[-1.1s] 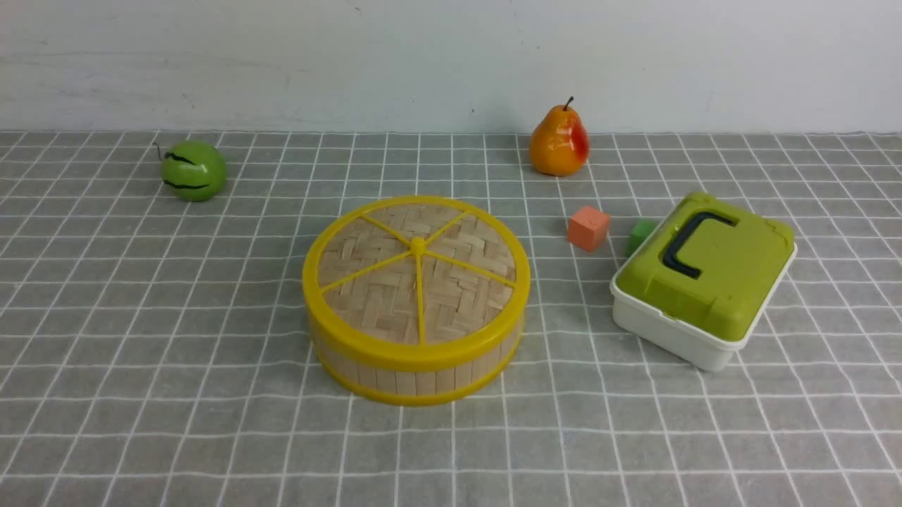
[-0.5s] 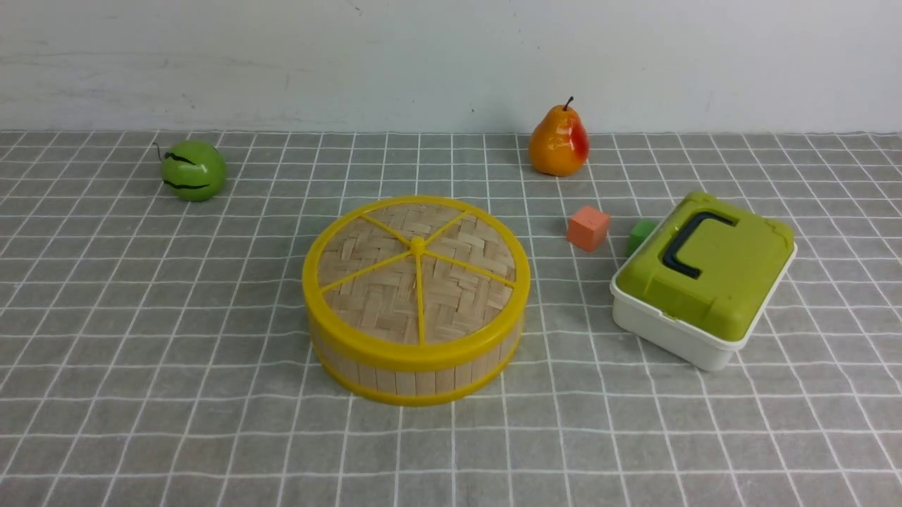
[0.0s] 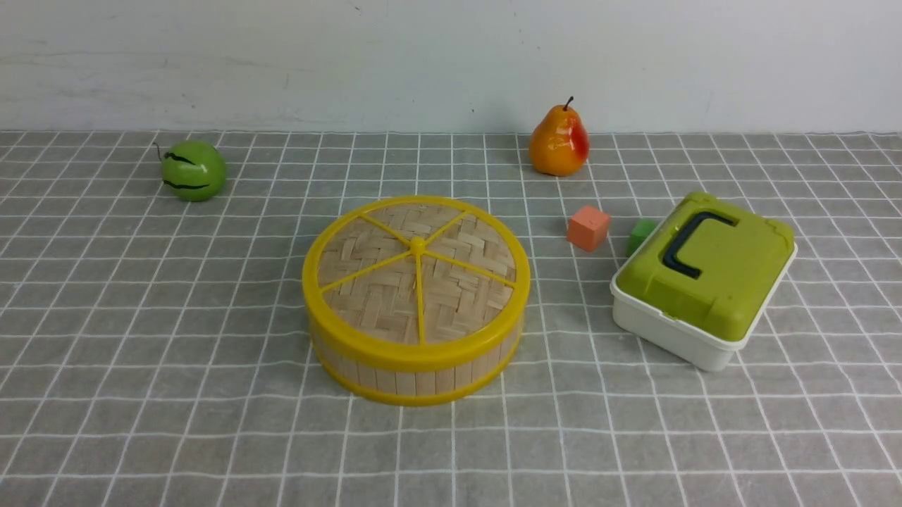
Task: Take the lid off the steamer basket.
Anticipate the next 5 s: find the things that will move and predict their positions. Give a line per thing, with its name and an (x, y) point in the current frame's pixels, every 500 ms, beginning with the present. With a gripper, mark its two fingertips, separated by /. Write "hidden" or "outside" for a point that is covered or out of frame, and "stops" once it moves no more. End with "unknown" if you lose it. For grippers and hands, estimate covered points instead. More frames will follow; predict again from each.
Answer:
yellow-rimmed woven steamer lid: (417, 279) (417, 279) (417, 279) (417, 279) (417, 279) (417, 279) (417, 279) (415, 261) (342, 175) (106, 146) (172, 300)
robot's left gripper: outside outside outside outside (205, 94)/(205, 94) (398, 195)/(411, 200) (403, 238)/(441, 254) (408, 250)/(420, 255) (361, 73)/(376, 78) (59, 142)/(78, 143) (166, 285)/(180, 284)

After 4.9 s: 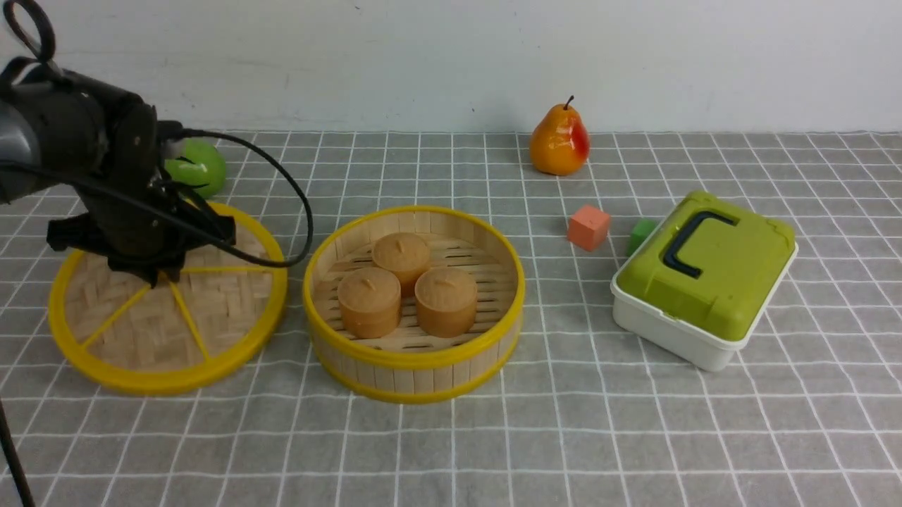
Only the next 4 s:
yellow-rimmed woven steamer lid: (168, 297) (192, 313) stops
robot's left gripper: (159, 270)/(173, 269) (156, 155)/(185, 147) outside outside outside outside stops

